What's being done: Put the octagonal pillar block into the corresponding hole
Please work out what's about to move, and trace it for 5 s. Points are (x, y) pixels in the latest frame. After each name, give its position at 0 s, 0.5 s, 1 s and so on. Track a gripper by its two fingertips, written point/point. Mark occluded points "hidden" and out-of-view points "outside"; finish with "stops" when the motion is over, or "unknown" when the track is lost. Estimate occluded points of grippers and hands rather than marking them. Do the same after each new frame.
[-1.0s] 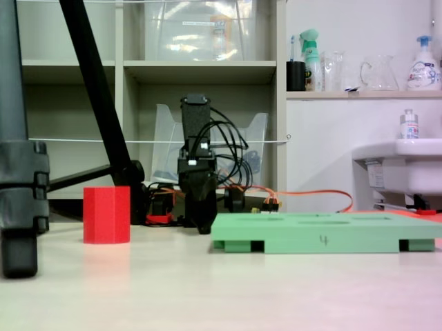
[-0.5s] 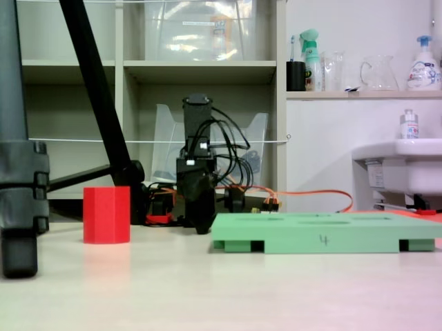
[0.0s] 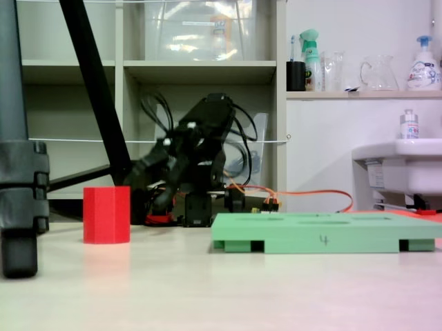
red octagonal pillar block: (106, 214) (106, 214) (106, 214) (107, 214) (108, 214) (110, 213) (144, 191) (215, 177) (258, 185) (267, 190) (263, 200)
black robot gripper: (127, 188)/(157, 209) (123, 165)/(152, 167) (106, 170)/(146, 176) (87, 172)/(145, 187) (85, 182)/(142, 196) (83, 193)/(138, 206) (120, 175)/(173, 185) (191, 162)/(245, 168) (232, 172)/(287, 176) (241, 179)/(296, 183) (238, 187)/(294, 192)

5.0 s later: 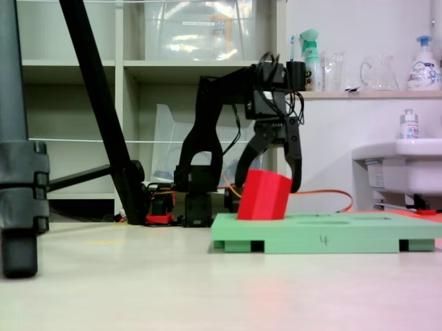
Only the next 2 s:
red octagonal pillar block: (263, 200) (260, 214) stops
black robot gripper: (238, 187)/(294, 192) (229, 174)/(290, 181) (225, 161)/(240, 162) (203, 208)/(208, 208) (192, 232)/(197, 232)

